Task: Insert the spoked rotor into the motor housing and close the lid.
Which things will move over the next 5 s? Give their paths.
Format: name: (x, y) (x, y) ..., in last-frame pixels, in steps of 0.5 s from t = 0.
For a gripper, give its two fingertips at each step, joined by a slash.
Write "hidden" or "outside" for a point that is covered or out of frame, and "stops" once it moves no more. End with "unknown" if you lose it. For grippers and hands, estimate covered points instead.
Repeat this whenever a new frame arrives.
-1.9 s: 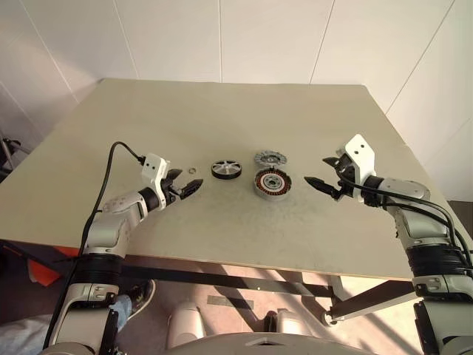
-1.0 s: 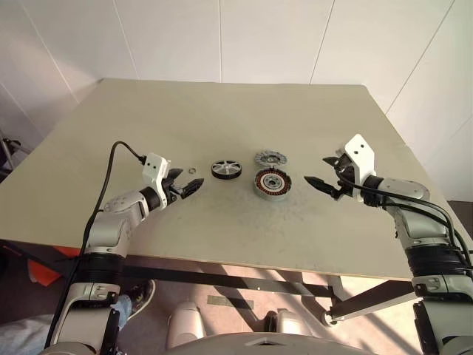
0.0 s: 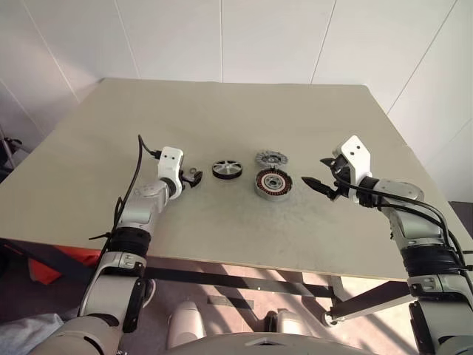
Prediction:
small metal ring: (192, 171) (192, 171) (192, 171) (192, 171) hidden hidden hidden (274, 183) stops
left gripper: (181, 167)/(202, 172) (183, 168)/(201, 171) (184, 168)/(201, 171) (189, 169)/(199, 170) (190, 168)/(196, 169) (198, 163)/(204, 165) (229, 170)/(233, 173) (260, 177)/(262, 181) (275, 180)/(278, 185) (270, 167)/(277, 174) (237, 143)/(249, 151)
right gripper: (301, 177)/(319, 160) (301, 177)/(320, 160) (301, 176)/(320, 159) (302, 174)/(322, 158) (303, 173)/(324, 157) (305, 173)/(326, 157) (307, 173)/(328, 159) (309, 174)/(331, 160) (310, 175)/(333, 160) (310, 175)/(333, 160) (292, 180)/(307, 168)

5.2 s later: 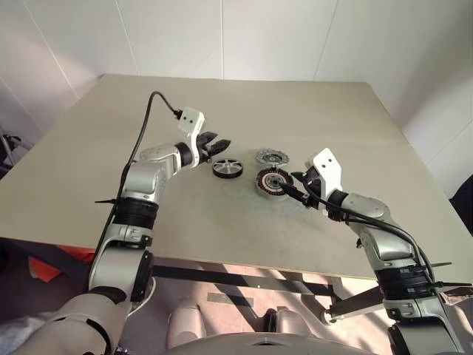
left gripper: (217, 134)/(231, 141) (199, 143)/(213, 149) (193, 146)/(207, 152) (202, 152)/(217, 156) (200, 153)/(214, 158) stops
right gripper: (279, 184)/(290, 174) (274, 186)/(285, 175) (268, 186)/(279, 176) (276, 183)/(287, 172) (271, 186)/(282, 175) (271, 185)/(278, 177) (271, 183)/(275, 179) (268, 182)/(273, 178) (269, 182)/(273, 178) (271, 182)/(275, 178) (269, 184)/(277, 175)

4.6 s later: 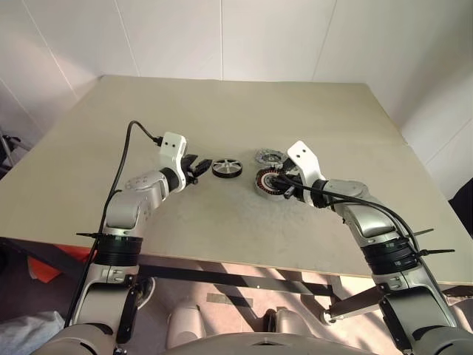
spoked rotor: (227, 169) (227, 169) (227, 169) (227, 169) (227, 169) (227, 169) (228, 169) (231, 167) (231, 167) (231, 167) (243, 167)
left gripper: (198, 155)/(212, 160) (198, 156)/(212, 161) (198, 157)/(211, 162) (198, 159)/(212, 164) (199, 160)/(213, 165) (199, 162)/(213, 167) (208, 170)/(219, 172) (221, 177)/(230, 175) (224, 173)/(231, 171) (228, 169)/(232, 167) (240, 168)/(244, 166)
right gripper: (271, 182)/(275, 178) (268, 184)/(277, 175) (269, 183)/(277, 174) (271, 177)/(275, 174) (271, 174)/(274, 171) (270, 167)/(274, 164) (271, 162)/(275, 160) (273, 161)/(276, 159) (278, 161)/(281, 159) (283, 161)/(286, 159) (294, 159)/(297, 157)

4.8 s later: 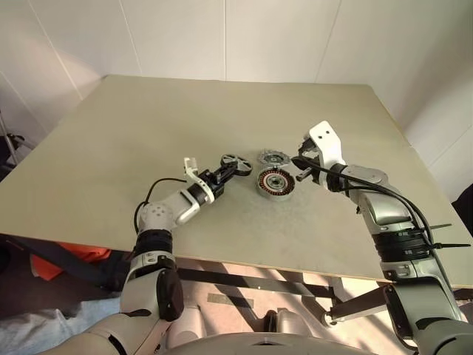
spoked rotor: (236, 165) (253, 170) (270, 175) (279, 176) (284, 175) (285, 173) (284, 175) (282, 178) (277, 184) (273, 189) (273, 189)
left gripper: (234, 166)/(237, 164) (250, 170)/(254, 169) (267, 173)/(271, 174) (276, 174)/(279, 176) (281, 173)/(284, 175) (282, 171)/(286, 174) (281, 168)/(285, 172) (269, 166)/(275, 169) (242, 170)/(247, 172) (213, 174)/(217, 175) (218, 186)/(223, 187)
right gripper: (290, 160)/(294, 158) (299, 158)/(302, 156) (308, 157)/(311, 154) (311, 156)/(314, 154) (311, 156)/(314, 154) (310, 156)/(314, 154) (310, 156)/(314, 154) (305, 159)/(308, 157) (291, 166)/(294, 163) (282, 177)/(285, 175) (285, 177)/(295, 166)

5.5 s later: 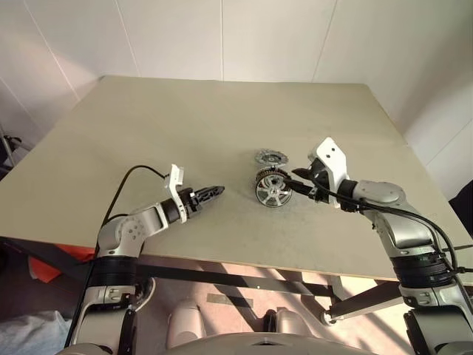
spoked rotor: (273, 189) (273, 189) (277, 189) (281, 181) (279, 172) (277, 177) (276, 177) (272, 180) stops
right gripper: (282, 180)/(291, 171) (282, 183)/(290, 173) (284, 183)/(290, 176) (285, 169)/(287, 166) (281, 158)/(284, 156) (278, 165)/(282, 164) (279, 164)/(284, 163) (277, 164)/(285, 160) (273, 171)/(277, 169) (277, 175)/(281, 172) (280, 177)/(284, 174)

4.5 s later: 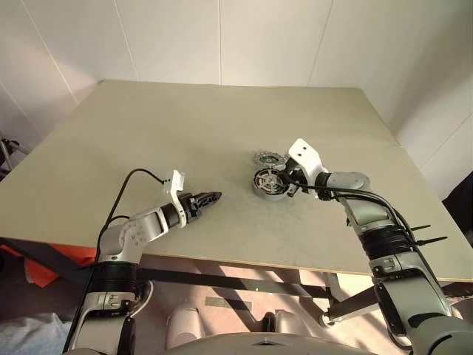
spoked rotor: (271, 181) (271, 181) (272, 181) (269, 180) (268, 180) (266, 180) (265, 180) (266, 176) (259, 175) (248, 179) (237, 183)
round motor housing: (271, 185) (271, 185) (272, 184) (269, 183) (268, 183) (266, 183) (265, 183) (266, 179) (258, 178) (248, 182) (237, 186)
grey housing lid: (270, 159) (270, 159) (271, 158) (268, 158) (267, 158) (263, 157) (256, 155) (266, 155) (275, 160) (273, 170) (272, 180)
right gripper: (277, 175)/(281, 172) (280, 177)/(284, 174) (283, 179)/(286, 175) (283, 186)/(285, 182) (280, 187)/(281, 182) (277, 191)/(277, 177) (272, 198)/(269, 167) (266, 194)/(269, 163) (254, 191)/(261, 163) (239, 182)/(245, 165) (224, 173)/(229, 167)

